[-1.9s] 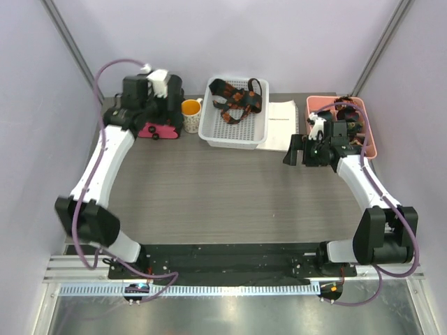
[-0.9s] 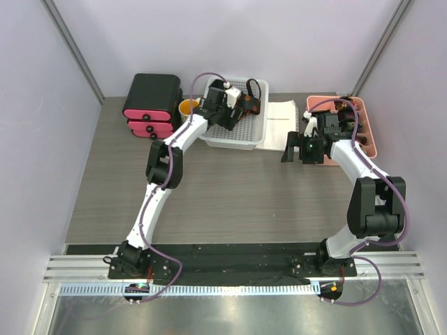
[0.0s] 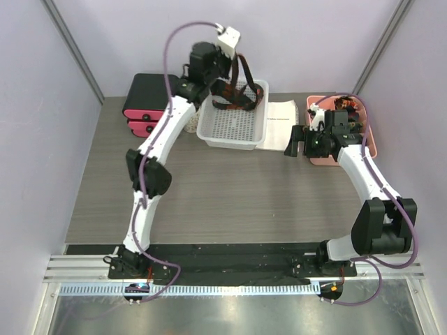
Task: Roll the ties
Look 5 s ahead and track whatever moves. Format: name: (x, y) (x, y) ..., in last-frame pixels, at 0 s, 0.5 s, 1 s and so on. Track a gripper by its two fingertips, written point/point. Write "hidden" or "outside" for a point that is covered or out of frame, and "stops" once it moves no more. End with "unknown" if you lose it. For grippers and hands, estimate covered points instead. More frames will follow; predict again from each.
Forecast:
dark tie with orange flowers: (238, 91) (229, 86) (227, 91) (243, 89) (259, 125) (253, 184) (254, 201) (253, 208) (251, 213) (250, 215) (248, 217)
robot's left gripper: (234, 58)/(234, 58) (221, 2)/(221, 3) (228, 20)/(229, 20) (209, 28)/(209, 28) (191, 120)/(191, 120) (163, 179)/(163, 179) (146, 177)/(155, 189) (166, 169)/(172, 179) (191, 154)/(199, 165) (195, 158)/(200, 161) (162, 173)/(170, 179)
robot's right gripper: (285, 153)/(306, 154) (263, 125)/(283, 113) (218, 135)/(228, 117) (246, 73)/(246, 73) (288, 104)/(288, 103) (244, 188)/(245, 184) (269, 201)/(274, 184) (257, 231)/(255, 218) (266, 220)/(270, 198) (285, 222)/(289, 202) (291, 216)/(291, 216)

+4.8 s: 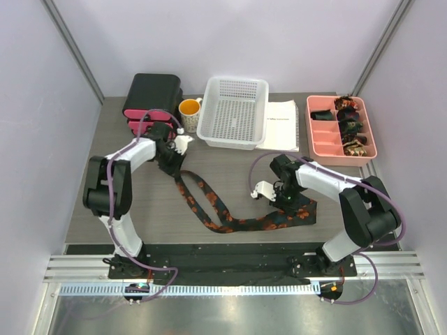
dark tie with orange flowers: (248, 218) (247, 215) (247, 212) (246, 209) (247, 200) (248, 191) (248, 195) (248, 195) (248, 194) (252, 187) (255, 185)
robot's left gripper: (177, 176)/(178, 176) (165, 160)/(174, 166) (164, 175)/(176, 176) (175, 178)/(175, 178) (169, 164)/(169, 165) (167, 189)/(167, 189) (152, 153)/(155, 176) (185, 173)/(185, 192) (189, 190)/(190, 201) (183, 174)/(183, 175) (179, 178)/(179, 179)
robot's right gripper: (290, 216)/(290, 215) (291, 213)/(291, 213) (290, 209)/(290, 209) (293, 201)/(293, 201) (314, 177)/(314, 177) (306, 191)/(306, 191) (306, 196)/(306, 196) (305, 195)/(305, 195) (305, 195)/(305, 195) (306, 181)/(306, 181) (301, 185)/(301, 185)

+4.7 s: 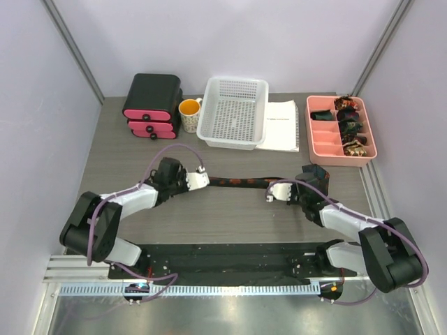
dark tie with orange flowers: (255, 183) (255, 186) (252, 186) (245, 187) (244, 186) (241, 184) (241, 184) (259, 197) (260, 200) (255, 197) (257, 194)
robot's left gripper: (180, 181)/(180, 181) (176, 186)/(176, 187) (180, 185)/(184, 207) (207, 185)/(209, 200) (204, 192)/(204, 194) (182, 191)/(182, 201) (178, 192)/(180, 200) (174, 188)/(176, 194) (186, 171)/(190, 193) (193, 176)/(193, 193) (191, 184)/(191, 198)
robot's right gripper: (303, 187)/(303, 187) (299, 188)/(299, 188) (295, 179)/(295, 179) (288, 182)/(285, 179) (293, 201)/(279, 184) (291, 173)/(296, 155) (300, 169)/(302, 167) (316, 200)/(318, 196) (276, 195)/(281, 176) (273, 209)/(276, 191) (276, 199)/(277, 191)

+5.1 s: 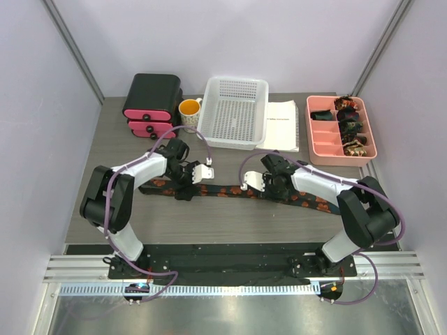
robot's left gripper: (190, 183)/(191, 200) (173, 177)/(176, 193) (169, 191)/(169, 194) (158, 176)/(159, 189) (154, 183)/(155, 187) (154, 191)/(154, 196) (146, 190)/(147, 203) (144, 199)/(144, 203) (145, 194)/(148, 206) (147, 197)/(148, 203) (148, 189)/(149, 196)
robot's right gripper: (276, 200)/(277, 189) (274, 199)/(275, 188) (279, 197)/(279, 194) (279, 196)/(279, 195) (279, 195)/(279, 195) (282, 195)/(282, 195) (277, 194)/(278, 185) (237, 175)/(239, 173) (207, 184)/(208, 183) (184, 195)/(185, 195) (178, 193)/(180, 193)

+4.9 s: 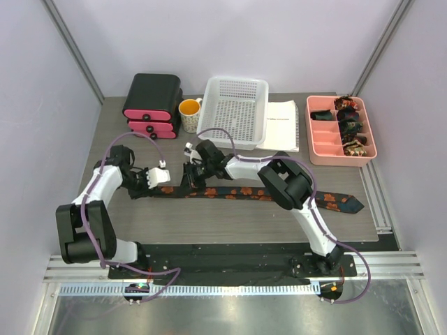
dark tie with orange flowers: (260, 194) (262, 194) (265, 194) (267, 195) (268, 195) (269, 195) (270, 195) (271, 195) (273, 195) (277, 195) (280, 196)
robot's left gripper: (147, 189)/(148, 196) (150, 187)/(150, 194) (165, 184)/(164, 191) (176, 185)/(176, 192) (180, 184)/(181, 191) (181, 181)/(182, 193) (153, 155)/(165, 177) (168, 185)/(171, 202) (176, 188)/(176, 195) (184, 191)/(184, 197) (187, 191)/(187, 196)
robot's right gripper: (179, 194)/(180, 194) (175, 189)/(179, 190) (175, 193)/(179, 194) (184, 187)/(189, 189) (180, 184)/(186, 188) (182, 188)/(182, 188) (190, 191)/(190, 191) (192, 193)/(192, 193) (191, 193)/(192, 193) (193, 190)/(199, 194) (197, 191)/(199, 192)

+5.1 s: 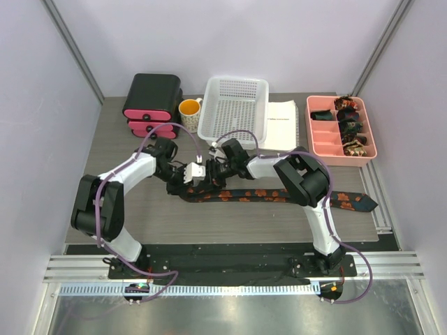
dark tie with orange flowers: (280, 196) (284, 196) (286, 197) (286, 197) (288, 197) (289, 197) (291, 197) (291, 197) (293, 197) (293, 197) (297, 197)
robot's left gripper: (188, 191)/(188, 196) (193, 194)/(192, 198) (195, 197)/(195, 201) (189, 186)/(189, 201) (193, 192)/(193, 205) (202, 194)/(202, 202) (202, 187)/(202, 197) (194, 187)/(194, 200) (206, 186)/(206, 191) (211, 188)/(211, 194) (211, 196)/(211, 201)
robot's right gripper: (197, 191)/(200, 192) (197, 192)/(204, 196) (206, 196)/(207, 197) (210, 198)/(210, 198) (209, 198)/(210, 198) (208, 197)/(209, 197) (211, 194)/(211, 195) (211, 195)/(212, 195) (211, 195)/(211, 195) (211, 195)/(211, 195) (216, 200)/(216, 200)

